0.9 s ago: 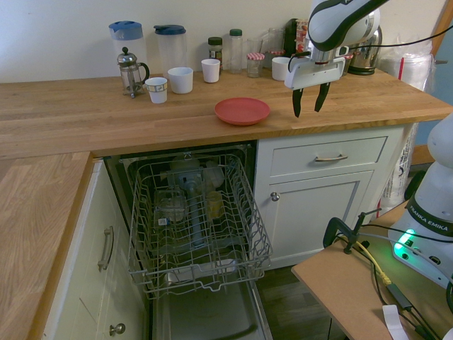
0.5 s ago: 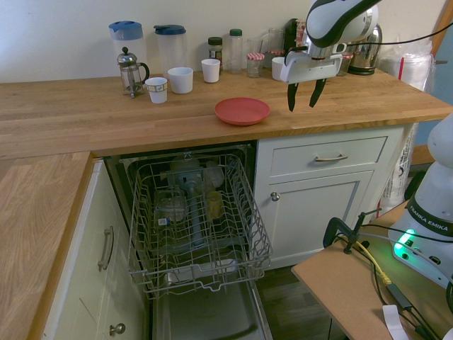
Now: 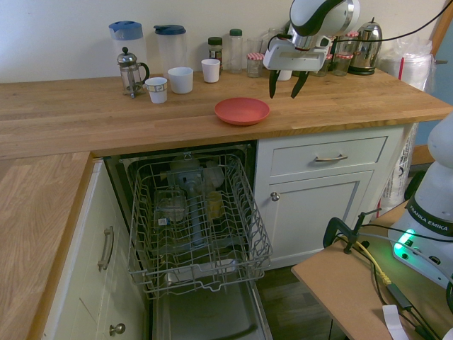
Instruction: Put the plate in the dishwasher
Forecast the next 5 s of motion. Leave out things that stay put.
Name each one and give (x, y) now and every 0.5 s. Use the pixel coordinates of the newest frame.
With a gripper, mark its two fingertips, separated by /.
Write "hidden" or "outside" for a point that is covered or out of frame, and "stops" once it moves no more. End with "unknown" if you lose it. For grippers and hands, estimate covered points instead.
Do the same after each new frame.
red plate: (242, 111) (242, 111) (242, 111) (242, 111) (242, 111) (238, 108) (229, 96) (215, 87) (206, 110) (204, 132) (190, 167)
robot gripper: (272, 98)/(292, 98) (256, 102)/(276, 106) (250, 105)/(271, 110) (252, 107)/(269, 110) (257, 109)/(268, 108) (260, 104)/(264, 102) (252, 86)/(256, 84) (233, 68)/(236, 65) (216, 83)/(217, 80) (206, 108)/(206, 105) (181, 149)/(181, 145)

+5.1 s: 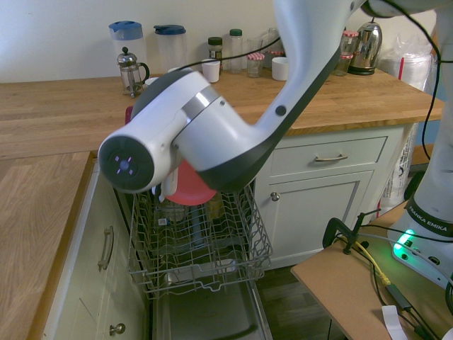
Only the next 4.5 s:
red plate: (188, 172) hidden hidden (170, 215) (170, 228) (168, 238) (168, 242) (166, 246) hidden hidden
robot gripper: (177, 155)/(177, 152) (167, 177)/(167, 173) (163, 193)/(163, 189) (161, 207)/(161, 204) (162, 220)/(162, 216) (162, 230)/(162, 226) (164, 237)/(164, 230) (166, 245)/(164, 227) (161, 244)/(160, 222) (157, 230)/(157, 207)

